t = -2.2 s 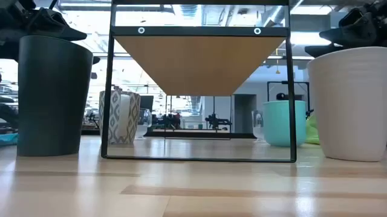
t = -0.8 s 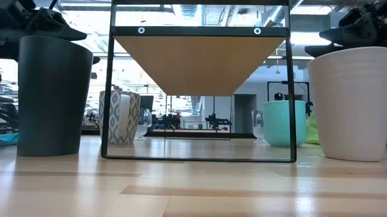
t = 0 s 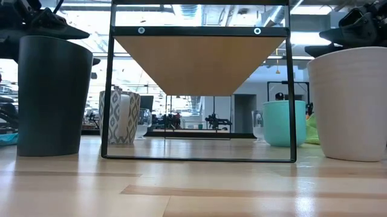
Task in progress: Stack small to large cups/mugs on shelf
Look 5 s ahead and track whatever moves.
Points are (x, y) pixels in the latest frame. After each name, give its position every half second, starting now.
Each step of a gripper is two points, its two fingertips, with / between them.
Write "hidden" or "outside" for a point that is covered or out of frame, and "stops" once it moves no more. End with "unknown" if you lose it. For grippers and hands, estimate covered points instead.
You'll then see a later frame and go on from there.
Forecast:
robot's left gripper: (98, 61)/(88, 39) (100, 64)/(94, 39) (104, 63)/(103, 38) (105, 41)/(100, 17) (98, 0)/outside outside (26, 50)/(38, 26) (34, 71)/(49, 53) (37, 66)/(53, 44) (34, 77)/(48, 56) (30, 79)/(39, 68)
robot's right gripper: (312, 40)/(298, 54) (306, 44)/(295, 57) (306, 44)/(295, 58) (295, 45)/(291, 64) outside/(298, 13) outside outside/(261, 4) stops

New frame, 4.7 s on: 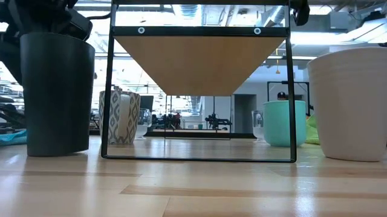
dark gray cup: (57, 95) (45, 90) (47, 58) (106, 15) (147, 1) (160, 2) (171, 3) (175, 3) stops
wooden shelf with black frame: (199, 80) (199, 80) (199, 80) (206, 80) (211, 80) stops
robot's left gripper: (29, 83)/(43, 63) (33, 75)/(35, 73) (42, 53)/(42, 53) outside outside outside outside outside outside stops
robot's right gripper: outside/(259, 6) outside/(259, 6) outside/(243, 16) outside outside outside outside outside outside/(159, 2) stops

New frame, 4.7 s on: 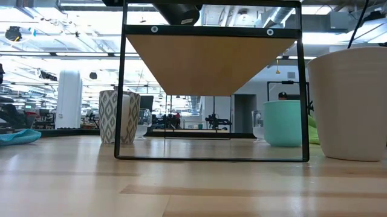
dark gray cup: (175, 6) (177, 3) (179, 1) hidden hidden (186, 29) hidden hidden hidden hidden hidden
robot's left gripper: (152, 0)/outside outside outside outside outside outside outside outside stops
robot's right gripper: outside/(160, 2) outside outside outside outside/(197, 6) (188, 25)/(191, 36) (181, 38)/(185, 47) (183, 49)/(188, 55) (183, 54)/(188, 60) (183, 55)/(189, 62) (184, 53)/(191, 62)

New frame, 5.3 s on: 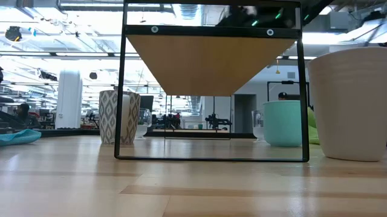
large white cup: (351, 104) (351, 104) (351, 104) (351, 104) (351, 104) (351, 104) (350, 104) (349, 97) (349, 63) hidden hidden
robot's right gripper: (201, 39)/(205, 51) (268, 12)/(270, 30) (336, 19)/(331, 48) (341, 43)/(337, 64) (324, 63)/(319, 77) (326, 74)/(316, 85) (330, 84)/(321, 90) (330, 86)/(328, 88) (329, 39)/(329, 40) outside outside

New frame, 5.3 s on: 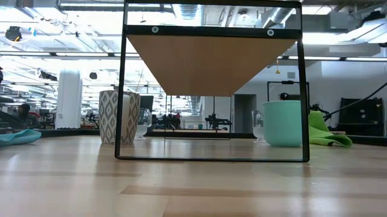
robot's right gripper: outside outside outside outside outside outside outside (240, 28)/(240, 28) (233, 56)/(233, 57) (228, 59)/(229, 59) (228, 59)/(229, 60)

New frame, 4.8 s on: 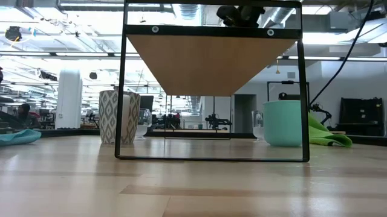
robot's left gripper: outside outside outside outside outside outside outside (93, 22)/(99, 18) (89, 85)/(102, 79) (94, 99)/(107, 94) (98, 109)/(107, 107)
robot's right gripper: (228, 59)/(229, 60) (227, 59)/(230, 60) (223, 57)/(230, 61) (218, 54)/(227, 60) (216, 48)/(224, 55) (228, 20)/(235, 30) outside/(225, 6) outside/(225, 10) outside/(237, 2) stops

